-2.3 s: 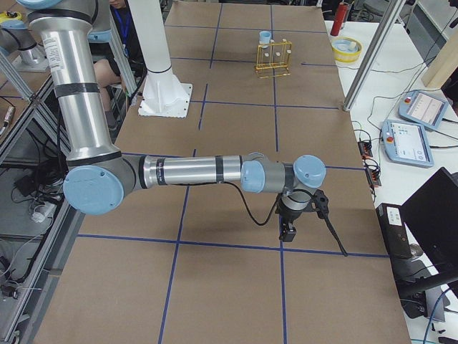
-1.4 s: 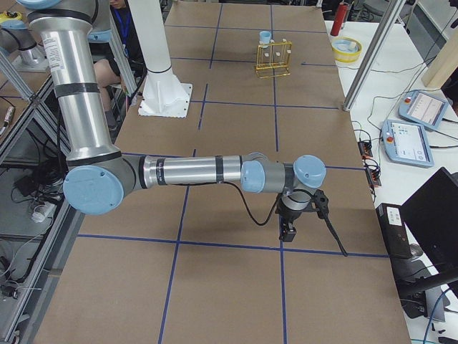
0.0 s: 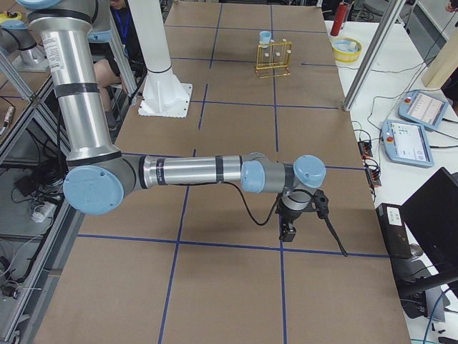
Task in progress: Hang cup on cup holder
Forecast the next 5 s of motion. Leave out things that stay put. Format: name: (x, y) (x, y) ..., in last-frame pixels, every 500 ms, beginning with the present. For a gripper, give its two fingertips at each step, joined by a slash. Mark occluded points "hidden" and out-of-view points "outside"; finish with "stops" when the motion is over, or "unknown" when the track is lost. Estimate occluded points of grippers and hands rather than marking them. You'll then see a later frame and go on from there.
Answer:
robot's left gripper: outside outside outside outside/(272, 1) (277, 1)/(276, 8) (275, 9)/(275, 15) (268, 15)/(269, 21) (262, 20)/(264, 26) (258, 25)/(260, 32) (256, 29)/(258, 36) (258, 35)/(260, 42)

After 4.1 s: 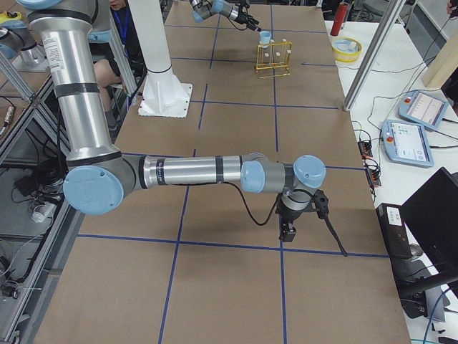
robot's left gripper: (257, 26)/(259, 33) (256, 30)/(258, 37) (258, 36)/(260, 42) (258, 37)/(260, 44) (262, 39)/(265, 45) (267, 37)/(270, 44) (267, 39)/(270, 46) stops

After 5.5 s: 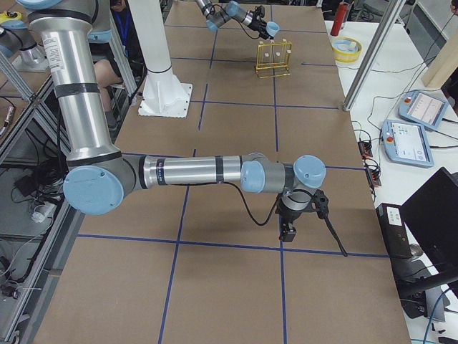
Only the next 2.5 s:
light blue cup: (270, 30) (269, 40) (261, 40) (251, 38) (246, 39) (243, 40)
robot's left gripper: (271, 35)/(271, 41) (273, 22)/(270, 34) (274, 14)/(271, 27) (277, 7)/(275, 18) (282, 4)/(279, 12) (281, 7)/(277, 13)

